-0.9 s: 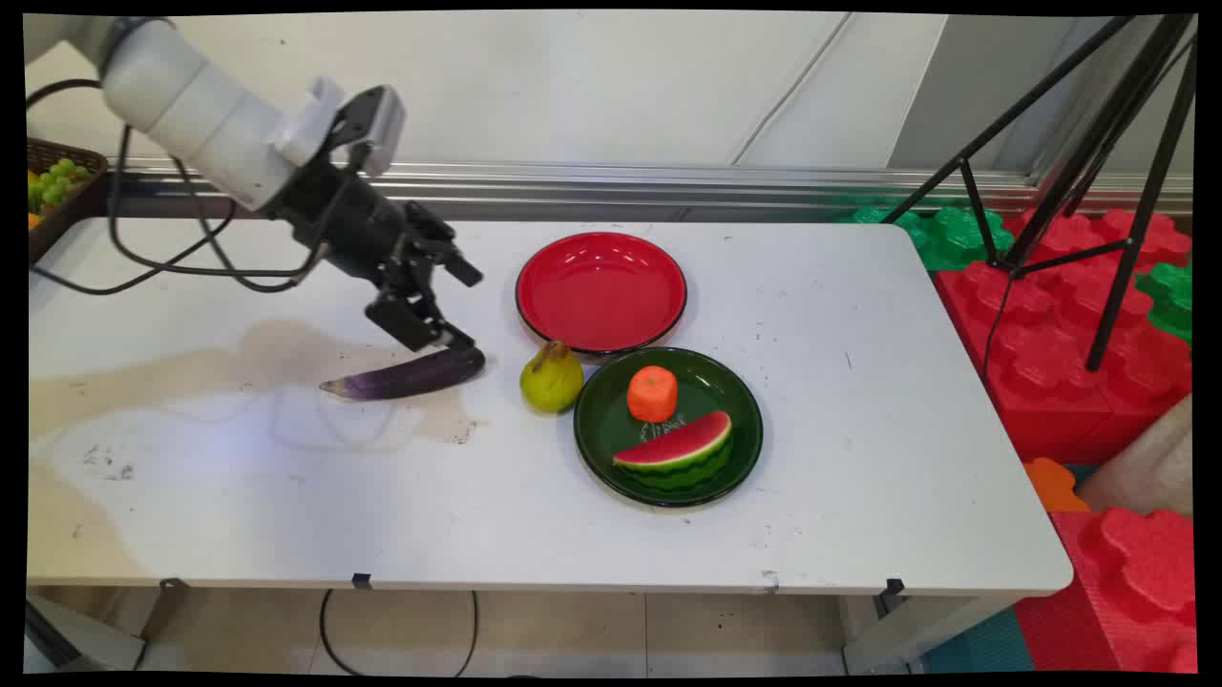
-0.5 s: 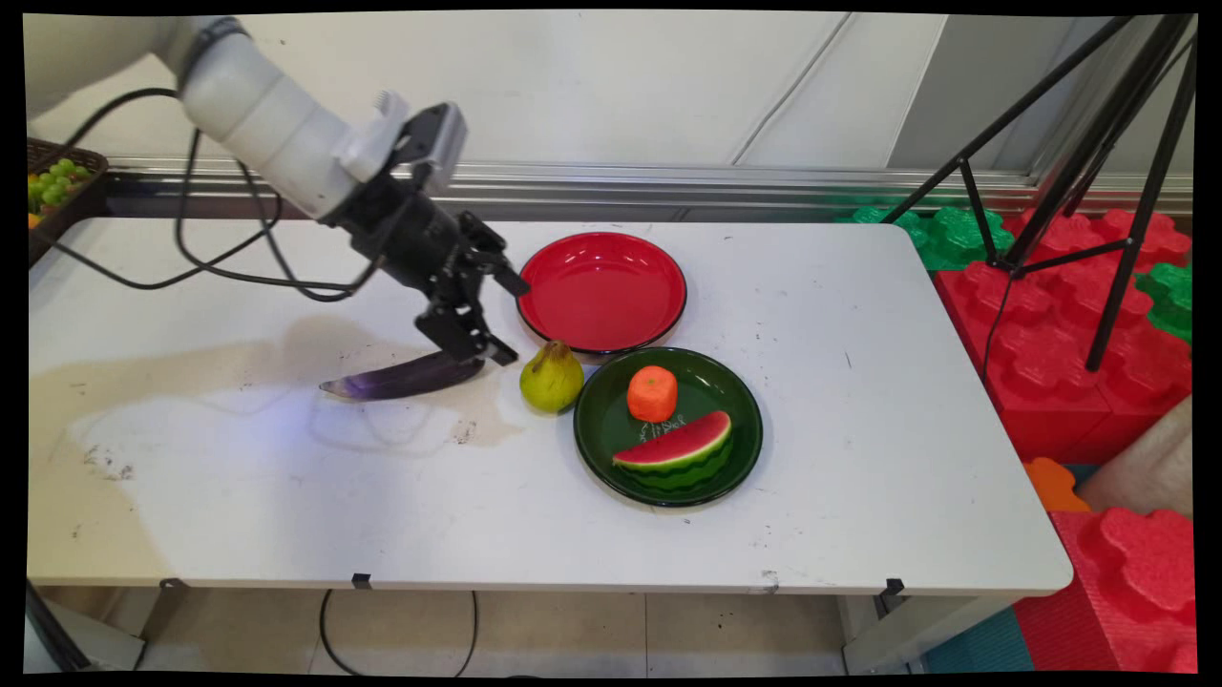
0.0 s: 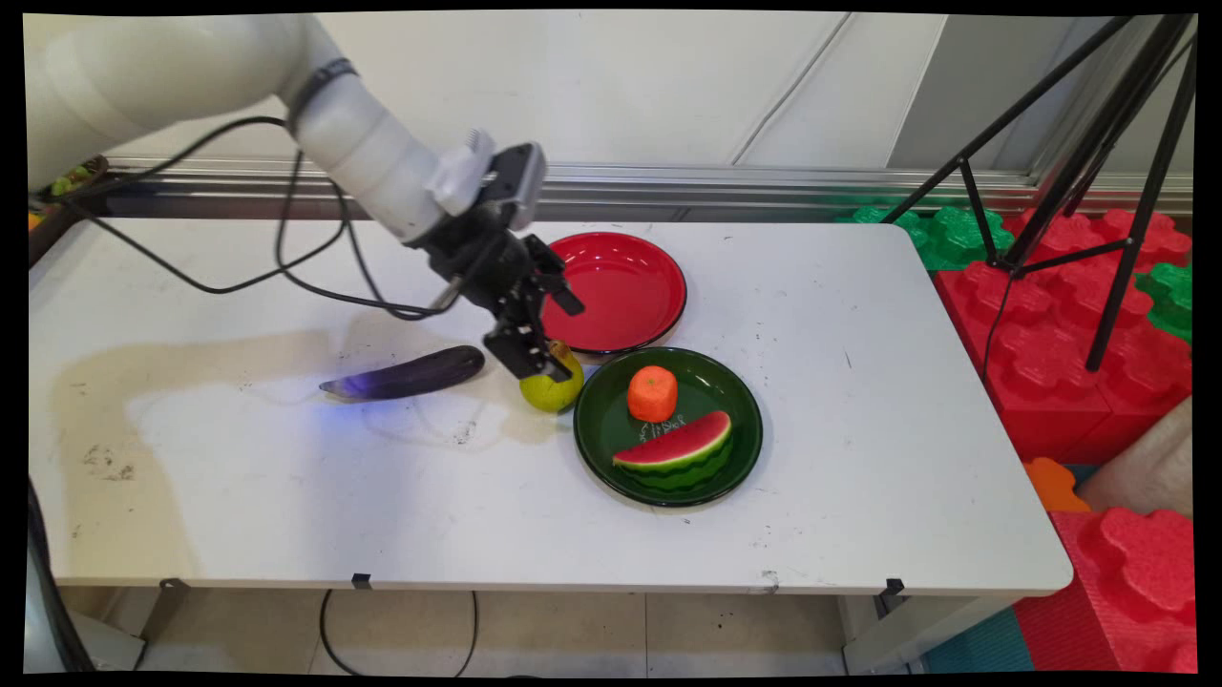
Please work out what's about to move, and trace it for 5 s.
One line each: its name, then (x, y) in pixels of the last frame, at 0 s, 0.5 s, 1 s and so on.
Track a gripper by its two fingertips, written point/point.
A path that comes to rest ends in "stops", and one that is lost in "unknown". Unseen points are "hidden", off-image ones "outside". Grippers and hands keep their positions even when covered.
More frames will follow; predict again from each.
orange carrot piece: (653, 393) (653, 393) (653, 393) (653, 393) (654, 393) (658, 392) (653, 384) (634, 365) (604, 343) (554, 334) (478, 358)
black robot gripper: (565, 376)/(578, 309) (596, 390)/(614, 327) (620, 411)/(635, 352) (631, 422)/(644, 366) (640, 421)/(651, 371) (650, 414)/(656, 377) (647, 407)/(652, 368) (630, 388)/(633, 347) (601, 369)/(602, 324) (552, 361)/(551, 313) (473, 387)/(477, 337)

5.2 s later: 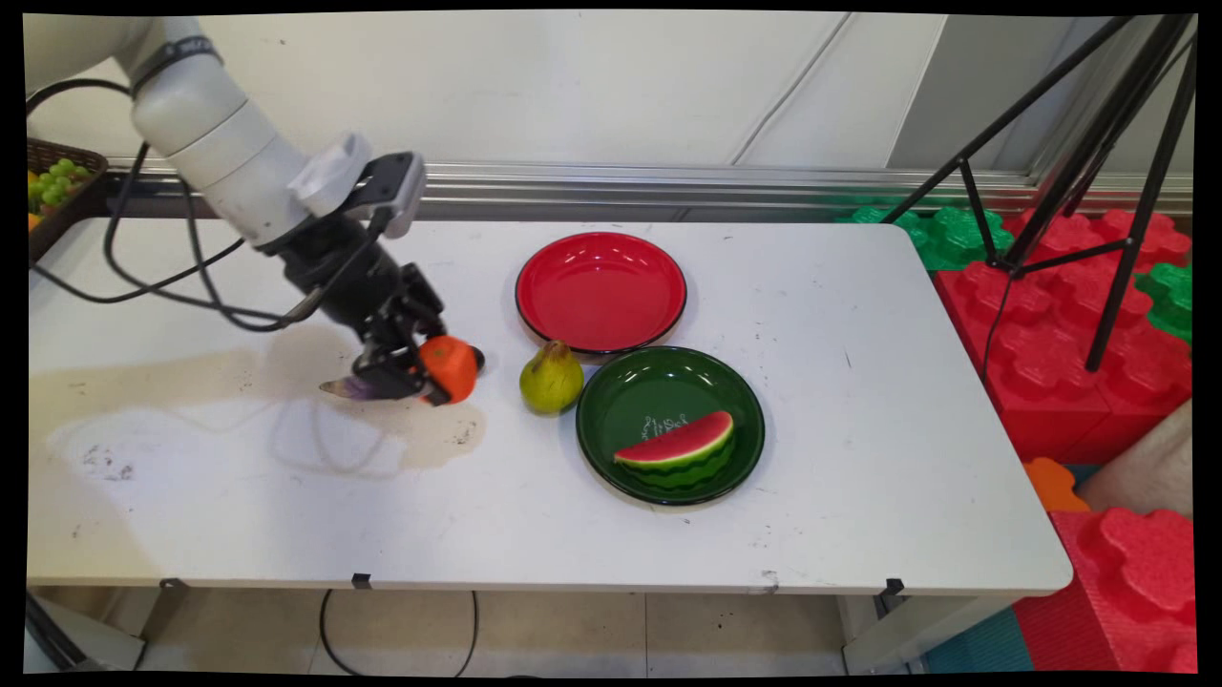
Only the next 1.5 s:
orange carrot piece: (447, 368) (415, 399) (414, 419) (422, 427)
black robot gripper: (441, 399)/(447, 347) (410, 427)/(415, 378) (410, 444)/(416, 397) (420, 450)/(424, 406)

